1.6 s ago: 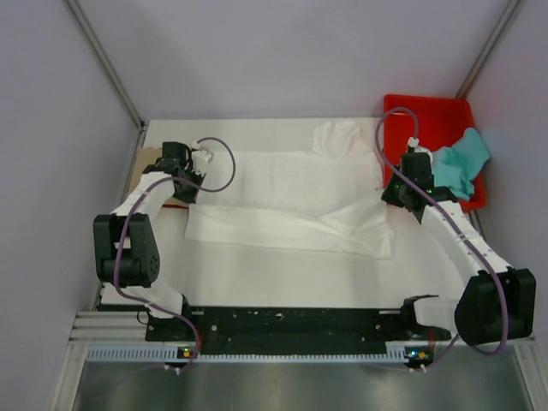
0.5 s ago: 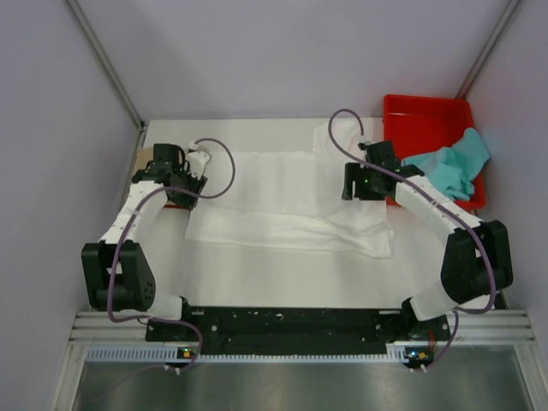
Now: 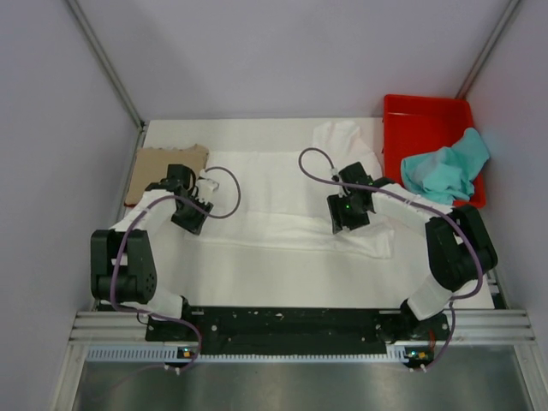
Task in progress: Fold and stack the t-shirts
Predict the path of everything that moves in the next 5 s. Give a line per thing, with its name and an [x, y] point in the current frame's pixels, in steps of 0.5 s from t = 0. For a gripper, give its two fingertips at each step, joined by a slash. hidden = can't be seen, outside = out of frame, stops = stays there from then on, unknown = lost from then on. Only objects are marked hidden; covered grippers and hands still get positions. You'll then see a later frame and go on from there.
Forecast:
white t-shirt with daisy print: [295, 197] [295, 197] [295, 197] [295, 197] [295, 197] [295, 197] [296, 198] [298, 201] [299, 208] [300, 212] [298, 223]
robot's left gripper: [189, 228]/[199, 233] [188, 228]/[198, 234] [188, 229]/[198, 234] [187, 229]/[197, 234] [187, 231]/[195, 236] [199, 232]/[207, 243] [201, 242]/[204, 253] [203, 247]/[203, 247] [202, 247]/[205, 264] [204, 246]/[201, 261] [194, 271]/[194, 271]
robot's right gripper: [335, 231]/[349, 228] [347, 231]/[349, 230] [341, 206]/[341, 205] [325, 191]/[330, 187] [332, 187]/[336, 185] [363, 233]/[389, 245] [377, 248]/[386, 260] [391, 255]/[392, 256] [390, 273]/[390, 273] [393, 267]/[393, 268] [397, 272]/[397, 273]

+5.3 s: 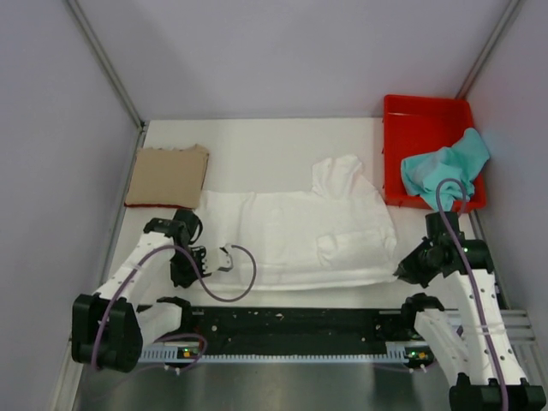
white t-shirt with daisy print: [298, 235] [298, 239] [297, 244] [297, 246] [296, 249] [294, 252] [293, 262] stops
robot's left gripper: [187, 287]/[187, 287] [184, 217]/[193, 234] [213, 180]/[222, 191] [218, 187]/[224, 199] [219, 202]/[219, 202] [210, 208]/[210, 208] [203, 250]/[203, 250] [193, 250]/[197, 267] [275, 226]/[274, 244] [333, 255]/[329, 268] [339, 265]/[337, 274]
robot's right gripper: [398, 275]/[398, 275] [394, 209]/[415, 227] [357, 158]/[375, 166] [345, 158]/[361, 163] [340, 168]/[340, 168] [353, 196]/[353, 196] [360, 245]/[360, 245] [363, 245]/[363, 245] [361, 239]/[362, 239] [358, 227]/[358, 227] [358, 227]/[358, 227]

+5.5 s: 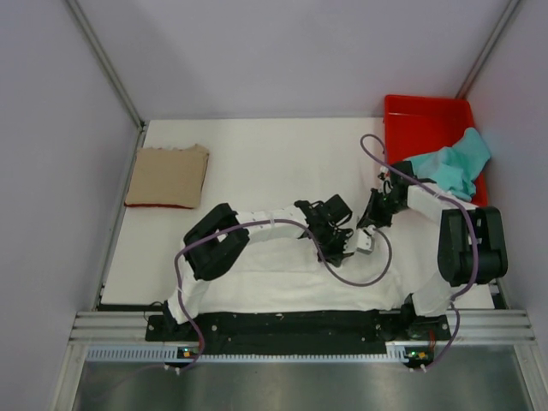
white t-shirt with daisy print: [294, 266] [294, 266] [294, 266] [294, 266] [294, 266] [294, 268] [293, 267] [291, 261] [290, 255] [284, 248] [278, 224]
robot's left gripper: [339, 266]/[339, 266] [324, 253]/[324, 253] [314, 268]/[314, 268] [314, 274]/[314, 274] [308, 275]/[304, 282] [301, 263]/[298, 271] [233, 237]/[236, 244] [205, 244]/[211, 250] [181, 234]/[189, 240] [175, 241]/[184, 248] [175, 247]/[184, 254]
robot's right gripper: [358, 227]/[358, 227] [367, 248]/[367, 248] [361, 269]/[371, 274] [364, 247]/[364, 247] [351, 259]/[351, 259] [360, 298]/[361, 298] [371, 242]/[372, 242] [372, 222]/[373, 222] [363, 215]/[364, 215] [364, 244]/[365, 244] [337, 185]/[338, 185]

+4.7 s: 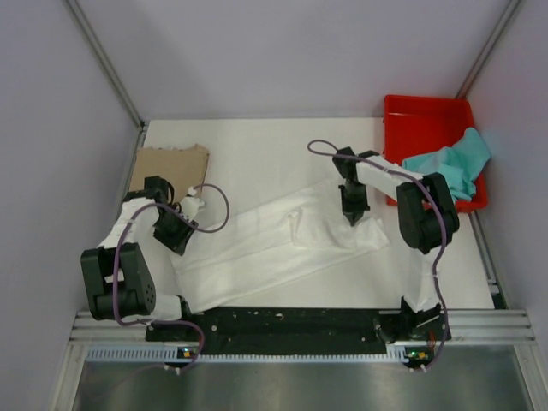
white t-shirt with daisy print: [280, 242] [278, 215] [280, 213] [283, 212] [290, 212] [290, 212] [290, 212] [291, 205] [294, 191] [295, 181] [295, 179]
robot's left gripper: [174, 247]/[183, 254] [182, 244]/[190, 251] [193, 253]/[196, 256] [225, 273]/[226, 280] [236, 260]/[235, 276] [235, 274]/[231, 292] [235, 278]/[232, 289] [235, 279]/[235, 279] [247, 209]/[247, 209] [257, 177]/[257, 177] [261, 175]/[262, 177]
robot's right gripper: [352, 224]/[352, 224] [336, 165]/[336, 165] [348, 180]/[348, 180] [335, 152]/[335, 152] [317, 153]/[327, 151] [309, 287]/[305, 262] [306, 304]/[301, 292] [304, 293]/[304, 293] [314, 215]/[314, 214] [322, 183]/[322, 182] [327, 181]/[328, 181]

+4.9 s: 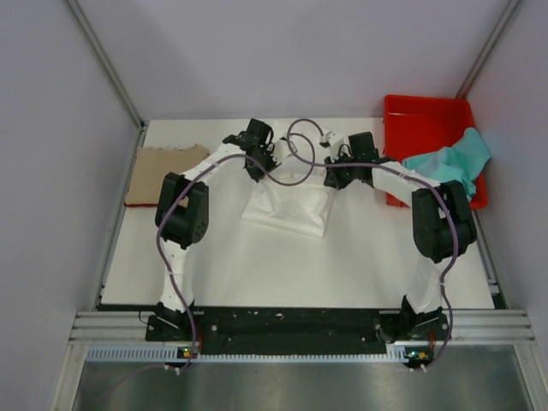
white t-shirt with daisy print: [295, 179] [295, 179] [295, 179] [295, 179] [296, 191] [298, 236] [298, 237] [299, 237] [305, 234] [307, 233] [309, 231]
robot's left gripper: [261, 177]/[261, 177] [244, 141]/[252, 148] [251, 195]/[253, 212] [254, 208]/[253, 222] [249, 229]/[249, 229] [234, 266]/[234, 266] [256, 214]/[256, 214] [263, 198]/[263, 198] [266, 194]/[267, 197] [249, 177]/[251, 179] [272, 212]/[273, 213]
robot's right gripper: [326, 183]/[326, 182] [345, 161]/[351, 161] [317, 227]/[321, 211] [316, 233]/[317, 225] [320, 236]/[320, 235] [327, 278]/[327, 277] [343, 236]/[344, 236] [342, 216]/[342, 216] [346, 216]/[347, 215] [356, 191]/[359, 191] [345, 228]/[345, 229]

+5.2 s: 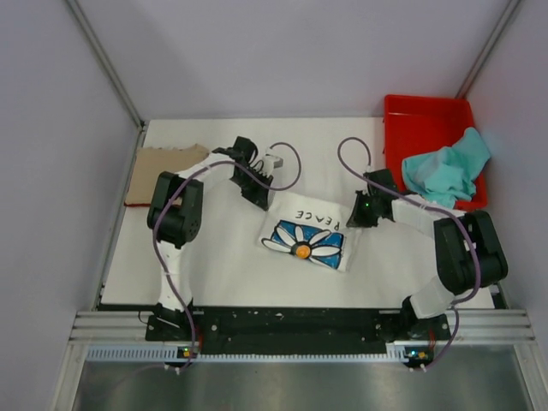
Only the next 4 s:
white t-shirt with daisy print: [310, 230] [318, 228] [318, 229] [318, 229] [317, 228] [296, 220] [237, 192] [194, 176] [179, 171]
robot's left gripper: [267, 209]/[268, 209] [271, 206]/[273, 208] [279, 244]/[280, 245] [269, 204]/[281, 210] [280, 216]/[291, 215] [273, 213]/[273, 213] [213, 180]/[213, 180] [174, 154]/[174, 154] [151, 145]/[151, 145]
robot's right gripper: [349, 224]/[349, 224] [339, 209]/[339, 209] [346, 253]/[346, 253] [356, 224]/[373, 231] [347, 220]/[361, 226] [353, 214]/[379, 221] [358, 217]/[386, 222] [361, 220]/[389, 223] [362, 220]/[390, 223]

